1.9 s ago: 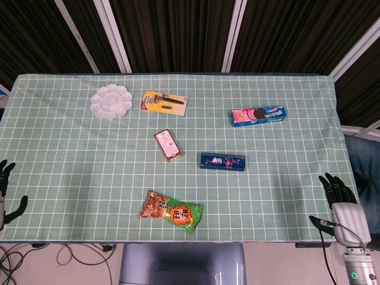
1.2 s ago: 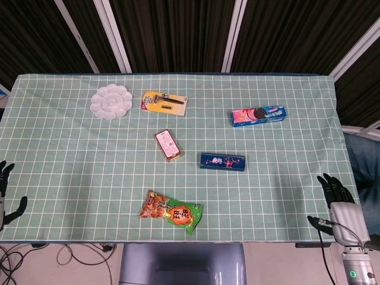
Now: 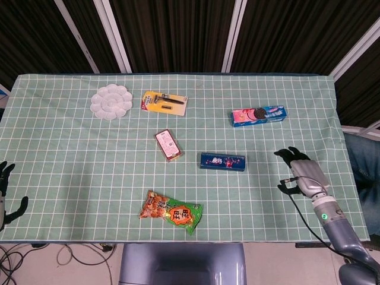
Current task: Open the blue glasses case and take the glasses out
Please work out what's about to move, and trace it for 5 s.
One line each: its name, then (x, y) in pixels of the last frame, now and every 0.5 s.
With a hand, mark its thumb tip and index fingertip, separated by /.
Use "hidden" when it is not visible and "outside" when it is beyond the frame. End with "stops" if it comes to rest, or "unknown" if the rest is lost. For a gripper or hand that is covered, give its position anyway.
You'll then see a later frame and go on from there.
right robot hand: (278, 186)/(274, 153) (238, 179)/(235, 151) (224, 172)/(220, 146) (216, 170)/(213, 144) (211, 170)/(209, 145) (208, 170)/(206, 146) (206, 170)/(204, 145) (204, 170)/(202, 146) (204, 171)/(201, 147) stops

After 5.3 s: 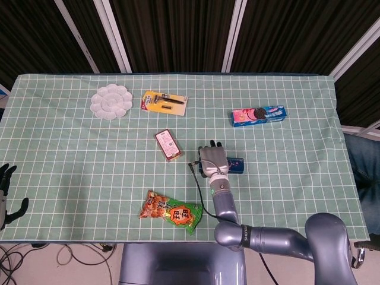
blue glasses case: (221, 165) (222, 166) (222, 166) (223, 165) (223, 164) (224, 163) (223, 161) (221, 157) stops
right robot hand: (203, 173)/(200, 151) (203, 172)/(199, 151) (202, 171)/(198, 151) (202, 169)/(197, 151) (202, 165)/(197, 149) (202, 160)/(197, 146) (201, 152)/(198, 141) (202, 158)/(200, 134) (218, 163)/(217, 137) (236, 168)/(235, 140) (250, 172)/(249, 147)

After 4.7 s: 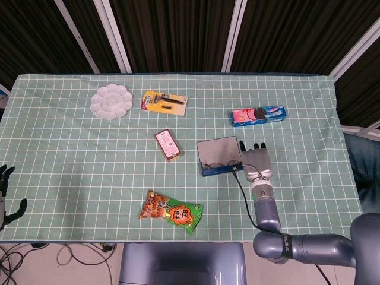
blue glasses case: (221, 156) (221, 156) (221, 156) (221, 156) (221, 156) (221, 156) (220, 156) (219, 155) (217, 153) (213, 152) (207, 151)
thin-framed glasses: (224, 165) (224, 165) (224, 165) (224, 165) (224, 165) (224, 165) (224, 165) (224, 162) (224, 160) (221, 156) (217, 151)
right robot hand: (243, 169)/(241, 141) (254, 175)/(254, 150) (254, 185)/(251, 164) (252, 191)/(248, 170) (252, 194)/(244, 170) (252, 191)/(246, 170) (250, 185)/(245, 167) (248, 181)/(244, 163) (246, 176)/(242, 158) (240, 168)/(237, 151) (233, 161)/(230, 142)

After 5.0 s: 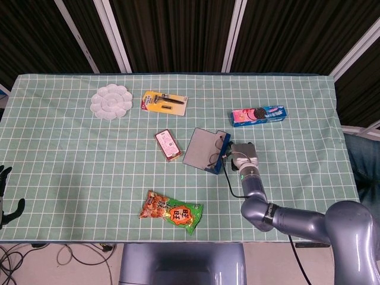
thin-framed glasses: (217, 151) (214, 149) (210, 148) (209, 149) (207, 149) (207, 149) (207, 149) (207, 149) (208, 149) (210, 150) (212, 149)
right robot hand: (233, 161)/(230, 142) (227, 154)/(225, 132) (218, 154)/(214, 128) (213, 154)/(206, 125) (214, 166)/(210, 130) (227, 174)/(219, 137) (230, 185)/(221, 153) (223, 189)/(214, 159) (225, 188)/(216, 160) (230, 188)/(222, 160) (234, 184)/(228, 155)

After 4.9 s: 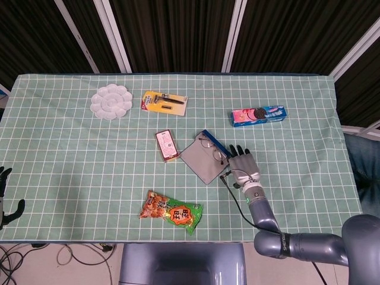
blue glasses case: (206, 157) (209, 157) (212, 157) (215, 156) stops
right robot hand: (234, 185)/(227, 156) (236, 180)/(231, 153) (238, 176)/(234, 149) (239, 172)/(236, 146) (239, 170)/(237, 143) (233, 170)/(232, 143) (228, 156)/(229, 129) (222, 148)/(226, 125) (220, 145)/(223, 128) (218, 144)/(219, 130) (215, 144)/(217, 132)

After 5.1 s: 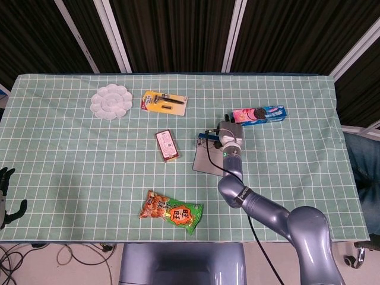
blue glasses case: (216, 156) (216, 156) (216, 156) (216, 156) (216, 156) (216, 156) (214, 155) (211, 152) (207, 147) stops
thin-framed glasses: (217, 145) (217, 145) (217, 145) (217, 145) (217, 145) (217, 145) (214, 145) (210, 142) (206, 139) (209, 157) (212, 172)
right robot hand: (214, 144)/(216, 132) (213, 143)/(215, 132) (214, 143)/(216, 133) (214, 144)/(216, 133) (214, 143)/(215, 133) (214, 143)/(215, 133) (211, 142)/(212, 132) (208, 140)/(209, 129) (205, 136)/(204, 121) (203, 137)/(200, 116) (203, 136)/(200, 115)

